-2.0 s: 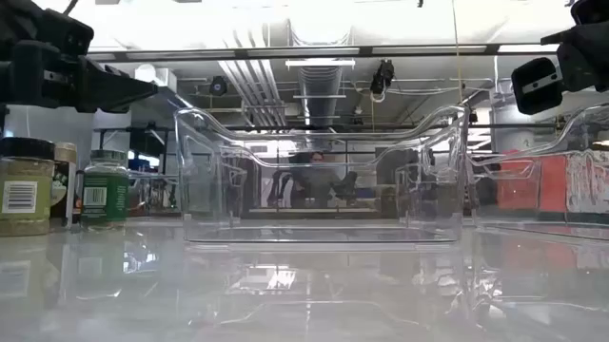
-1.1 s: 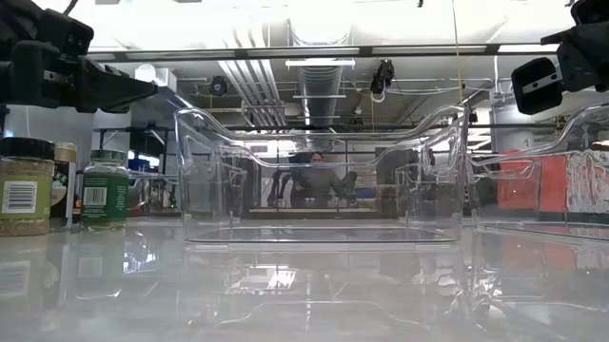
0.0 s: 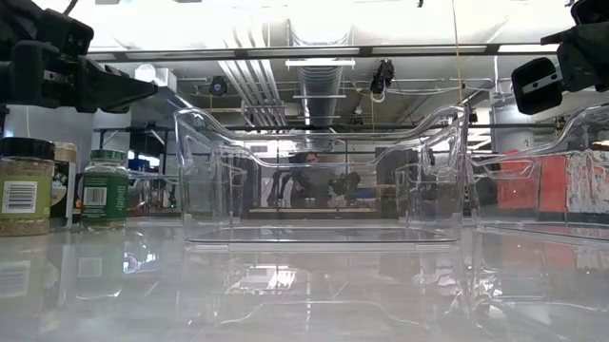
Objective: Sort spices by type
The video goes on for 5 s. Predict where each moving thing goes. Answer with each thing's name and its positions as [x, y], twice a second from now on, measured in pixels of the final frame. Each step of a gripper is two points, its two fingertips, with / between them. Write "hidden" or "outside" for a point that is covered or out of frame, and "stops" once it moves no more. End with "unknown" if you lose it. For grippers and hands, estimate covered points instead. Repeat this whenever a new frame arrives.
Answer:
robot's left gripper: [157, 91]/[153, 91] [157, 91]/[153, 91] [157, 89]/[154, 89] [153, 33]/[150, 25] [160, 15]/[159, 9] [160, 19]/[161, 6] [167, 19]/[167, 7] [154, 35]/[152, 20] [139, 88]/[143, 76] [118, 108]/[126, 101] [97, 123]/[114, 123]

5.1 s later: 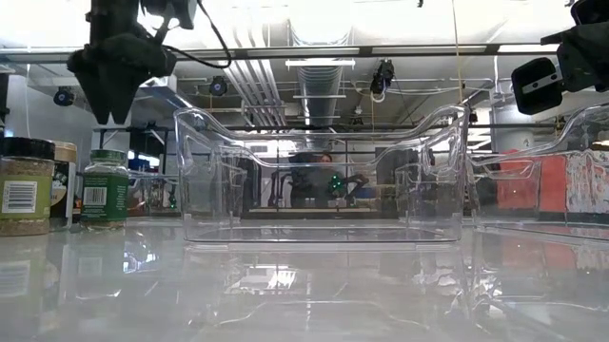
green-labelled oregano jar: [105, 190] [105, 190] [105, 190] [105, 190] [102, 189] [113, 186] [151, 175] [198, 161] [246, 146] [279, 171] [287, 188]
robot's left gripper: [103, 125]/[116, 125] [115, 134]/[92, 128] [123, 137]/[93, 130] [122, 157]/[92, 155] [106, 184]/[77, 185] [115, 185]/[98, 186] [165, 139]/[153, 136] [197, 131]/[193, 126] [242, 139]/[253, 132] [271, 166]/[290, 162] [276, 181]/[297, 180]
robot's right gripper: [574, 65]/[574, 65] [574, 65]/[574, 65] [574, 65]/[574, 65] [574, 65]/[574, 65] [574, 65]/[574, 65] [574, 65]/[574, 65] [574, 65]/[574, 65] [574, 65]/[574, 65] [565, 68]/[565, 68] [550, 69]/[550, 69] outside

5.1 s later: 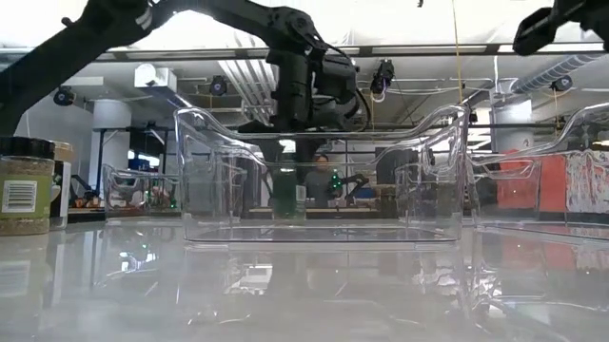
green-labelled oregano jar: [287, 190] [291, 191] [294, 190] [294, 190] [294, 190] [294, 190] [294, 190] [295, 190] [296, 190] [307, 154] [326, 87]
robot's left gripper: [278, 182]/[298, 181] [281, 176]/[305, 177] [281, 164]/[304, 163] [286, 142]/[303, 138] [274, 79]/[281, 78] [238, 14]/[244, 9] outside outside outside outside outside
robot's right gripper: outside outside [495, 9]/[486, 24] [418, 15]/[416, 45] [341, 69]/[366, 87] [289, 109]/[324, 121] [272, 141]/[310, 147] [274, 169]/[312, 172] [280, 177]/[307, 180] [283, 176]/[305, 178] [287, 87]/[301, 95]

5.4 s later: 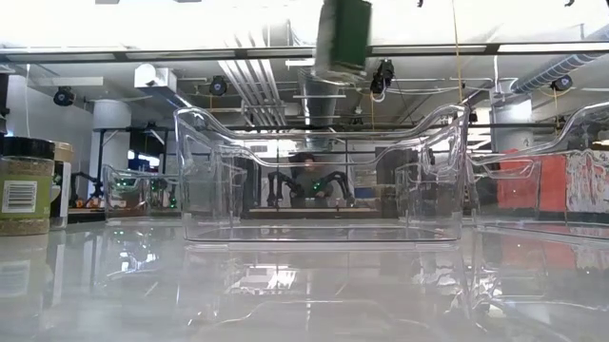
green-labelled oregano jar: [344, 28] [371, 55] [379, 85] [400, 128] [415, 159] [419, 170] [411, 172] stops
robot's right gripper: [356, 1]/[332, 15] [395, 26]/[348, 32] [404, 70]/[363, 73] [421, 107]/[378, 108] [431, 145]/[385, 145] [439, 155]/[387, 159] [434, 144]/[370, 148] [439, 62]/[377, 82] [406, 126]/[398, 136] [393, 152]/[393, 152] [388, 146]/[388, 146]

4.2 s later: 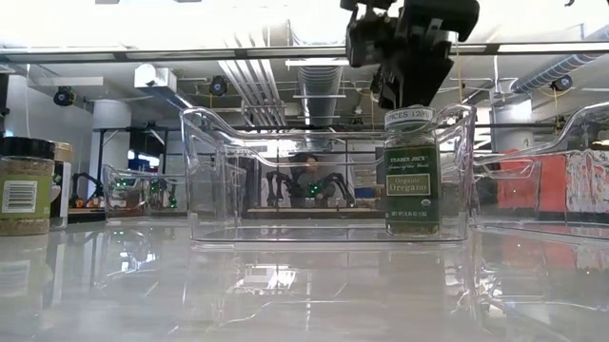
robot's right gripper: [401, 148]/[399, 152] [396, 150]/[396, 150] [388, 143]/[388, 143] [379, 140]/[379, 140] [377, 137]/[377, 138] [382, 148]/[382, 148] [381, 138]/[381, 138] [371, 136]/[371, 136] [319, 84]/[319, 84] outside/[379, 14] outside

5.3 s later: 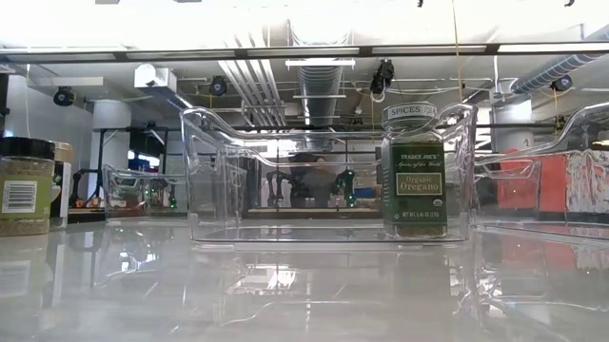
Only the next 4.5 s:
robot's right gripper: outside outside outside outside outside outside outside outside outside [540, 59]/outside

